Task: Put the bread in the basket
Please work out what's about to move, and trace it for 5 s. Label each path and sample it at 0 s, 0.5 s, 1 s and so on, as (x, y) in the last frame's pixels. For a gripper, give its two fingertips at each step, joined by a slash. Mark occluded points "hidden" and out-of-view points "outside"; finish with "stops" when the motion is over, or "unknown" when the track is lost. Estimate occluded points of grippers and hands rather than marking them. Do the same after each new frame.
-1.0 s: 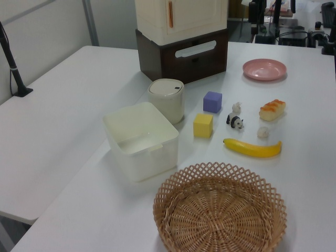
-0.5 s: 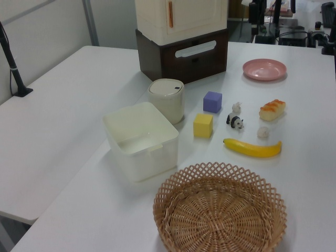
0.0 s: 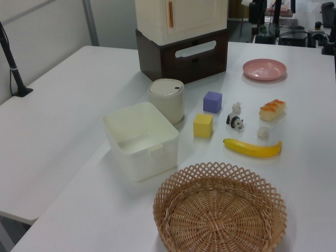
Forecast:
bread roll with orange top: (272, 110) (272, 110) (272, 110) (272, 110) (272, 110) (272, 110) (272, 109) (264, 105) (248, 109) (239, 135) (233, 173)
gripper: (261, 25)/(256, 35) (260, 26)/(258, 35) (265, 32)/(274, 40) (267, 57)/(284, 62) (266, 89)/(283, 96) (261, 104)/(277, 112) (264, 112)/(272, 117) (257, 101)/(263, 106) (238, 107)/(241, 115) (230, 133)/(232, 142) (222, 170)/(222, 184)

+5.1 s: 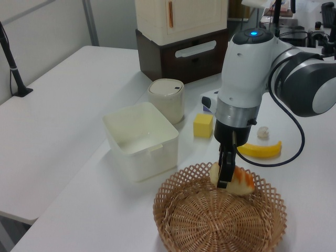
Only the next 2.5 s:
bread roll with orange top: (233, 179) (199, 200) (206, 205) stops
gripper: (222, 170)/(222, 186) (220, 160)/(218, 184) (212, 129)/(210, 148) (232, 64)/(229, 78) (262, 29)/(258, 40) (265, 25)/(260, 36)

